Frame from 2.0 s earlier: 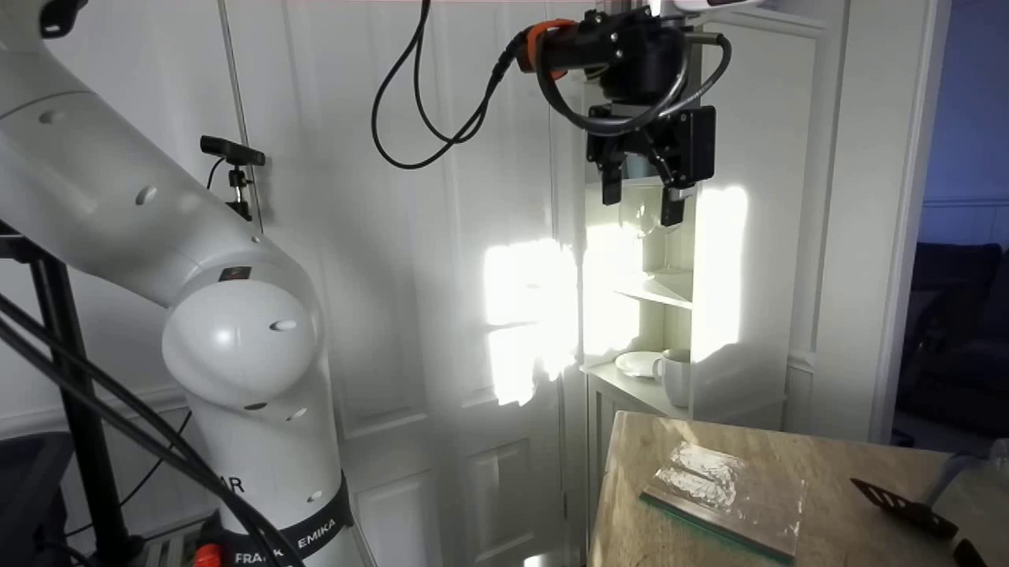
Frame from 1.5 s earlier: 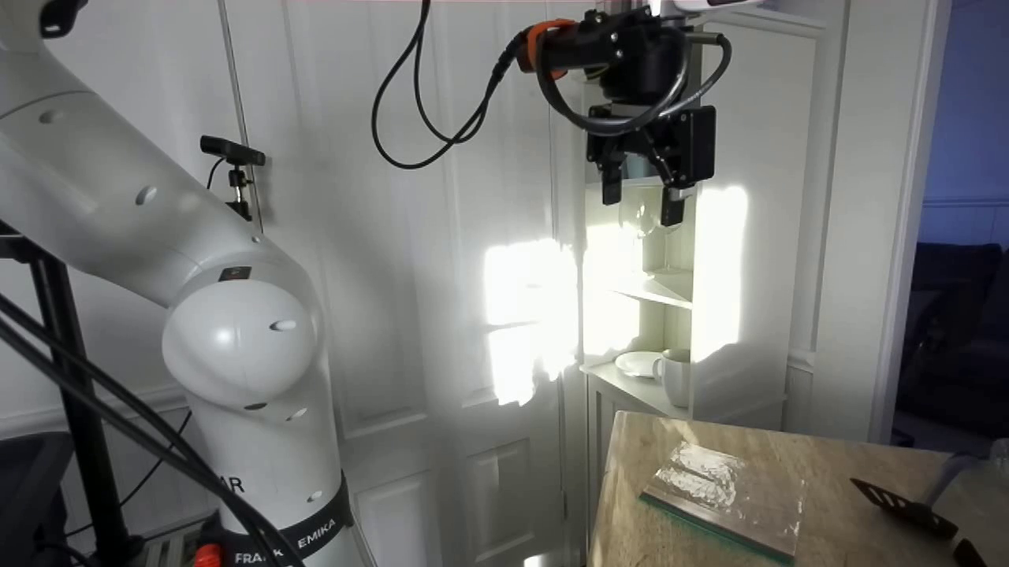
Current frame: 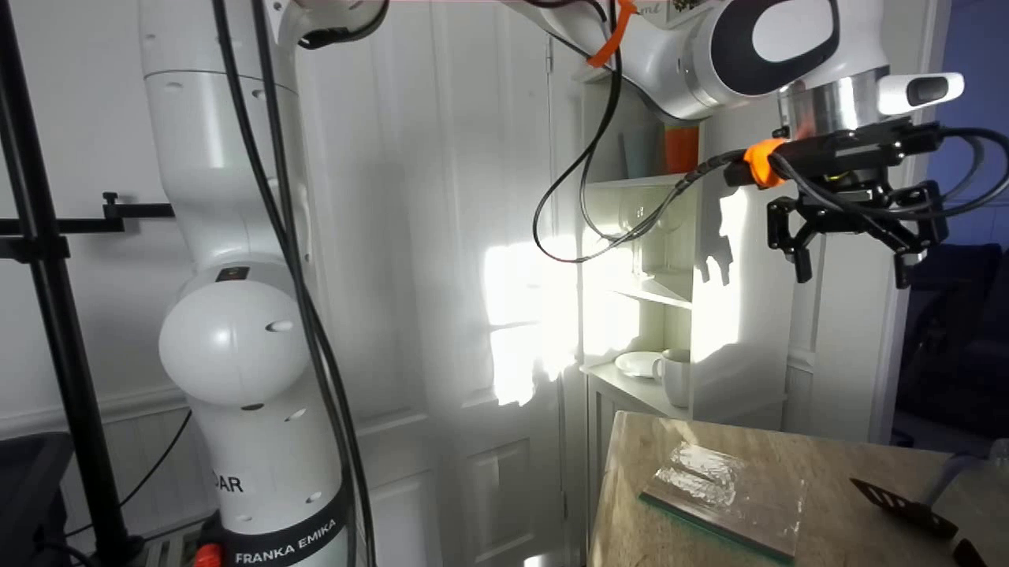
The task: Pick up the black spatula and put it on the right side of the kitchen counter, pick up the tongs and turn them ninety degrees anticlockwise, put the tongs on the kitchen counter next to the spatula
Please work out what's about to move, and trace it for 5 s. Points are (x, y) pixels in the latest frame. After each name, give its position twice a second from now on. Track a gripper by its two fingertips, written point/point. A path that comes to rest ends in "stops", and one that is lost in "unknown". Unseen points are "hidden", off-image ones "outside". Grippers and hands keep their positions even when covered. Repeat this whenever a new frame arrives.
gripper: (903, 285)/(810, 281) (990, 328)/(880, 321) (985, 326)/(876, 318) (971, 362)/(868, 348) (991, 437)/(888, 411) (993, 487)/(892, 450) (979, 499)/(885, 461) (978, 509)/(897, 475) (959, 502)/(918, 485) (957, 498)/(927, 487) (948, 492)/(931, 485)

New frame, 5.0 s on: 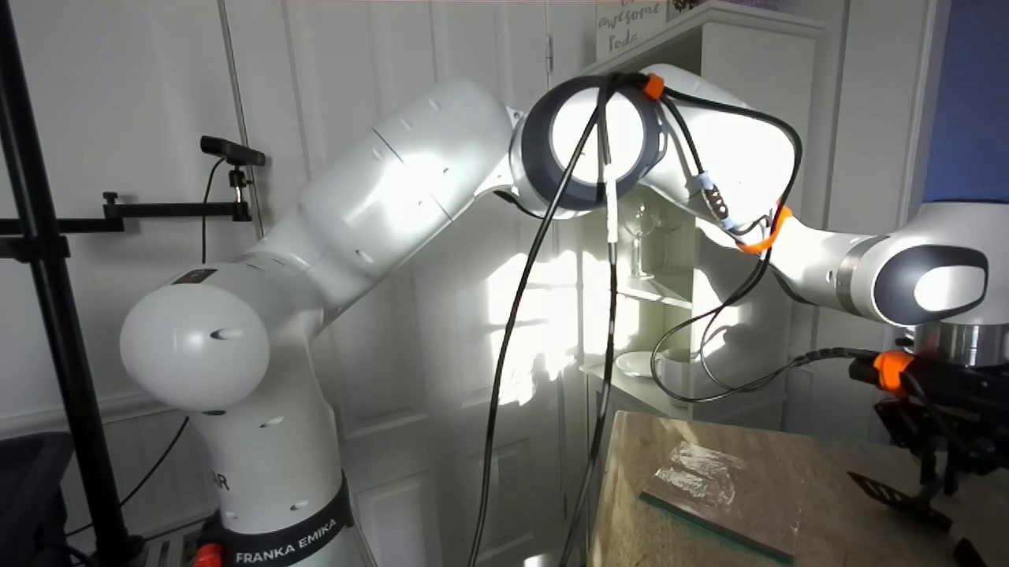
black slotted spatula: (918, 491) (882, 437) (861, 392) (871, 357) (873, 375) (881, 434) (881, 507) (843, 531) (822, 537) (820, 549) hidden
gripper: (948, 492)/(931, 485) (907, 448)/(890, 442) (895, 412)/(876, 406) (939, 369)/(916, 363) (965, 382)/(943, 372) (1001, 448)/(986, 435) outside outside outside outside outside

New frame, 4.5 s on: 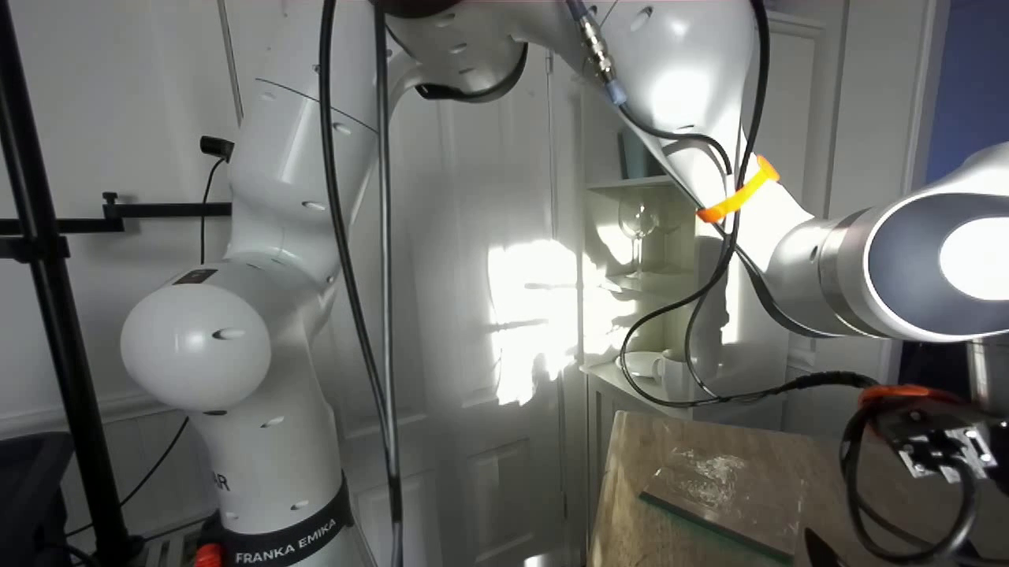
gripper: outside outside outside outside outside outside/(890, 529) outside/(856, 514) outside/(888, 535) outside/(925, 562) outside outside

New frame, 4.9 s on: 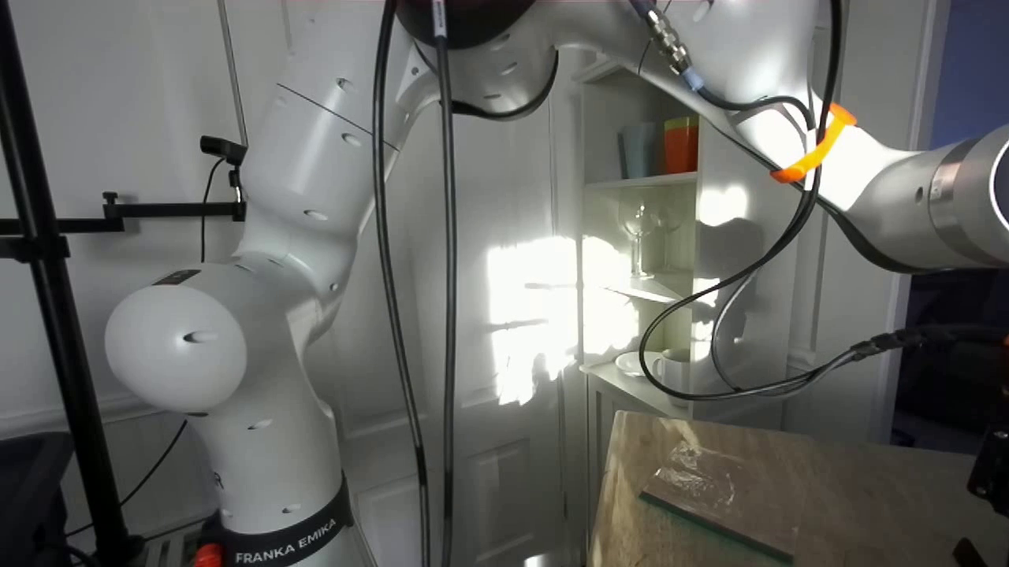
black-tipped metal tongs: (974, 556) (974, 556) (974, 556) (974, 556) (974, 556) (974, 556) hidden hidden (1001, 516) (991, 484) (989, 444)

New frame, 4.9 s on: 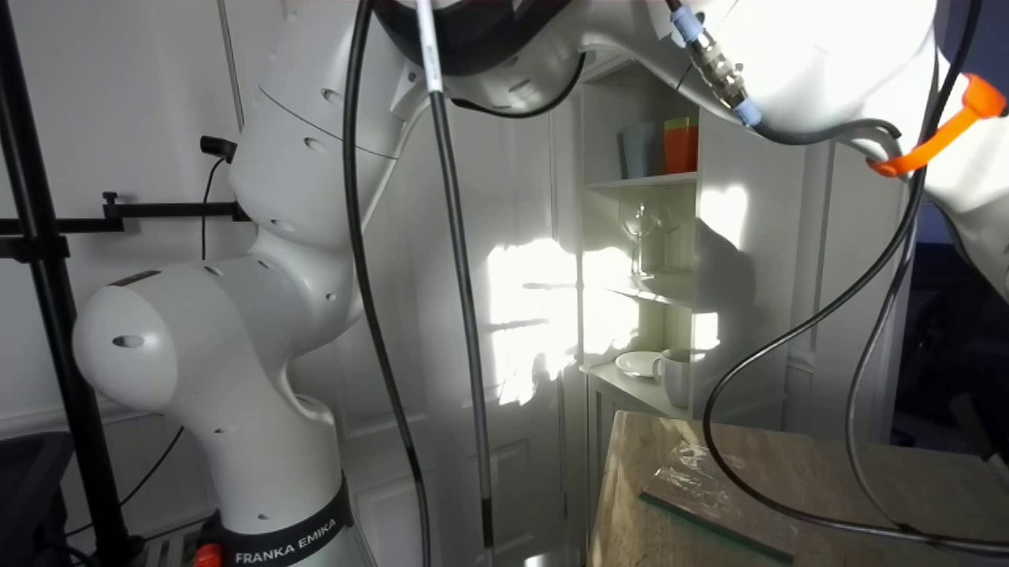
black-tipped metal tongs: (989, 444) hidden hidden hidden (971, 450) (947, 495) (922, 540) hidden hidden hidden hidden

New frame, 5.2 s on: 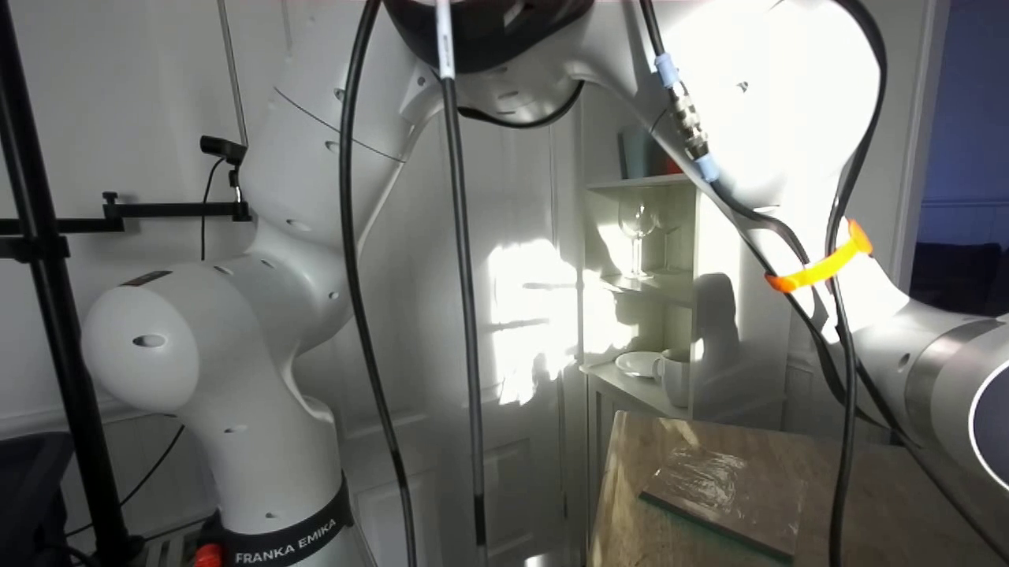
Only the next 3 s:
gripper: outside outside outside outside outside (999, 530)/outside (971, 512)/outside

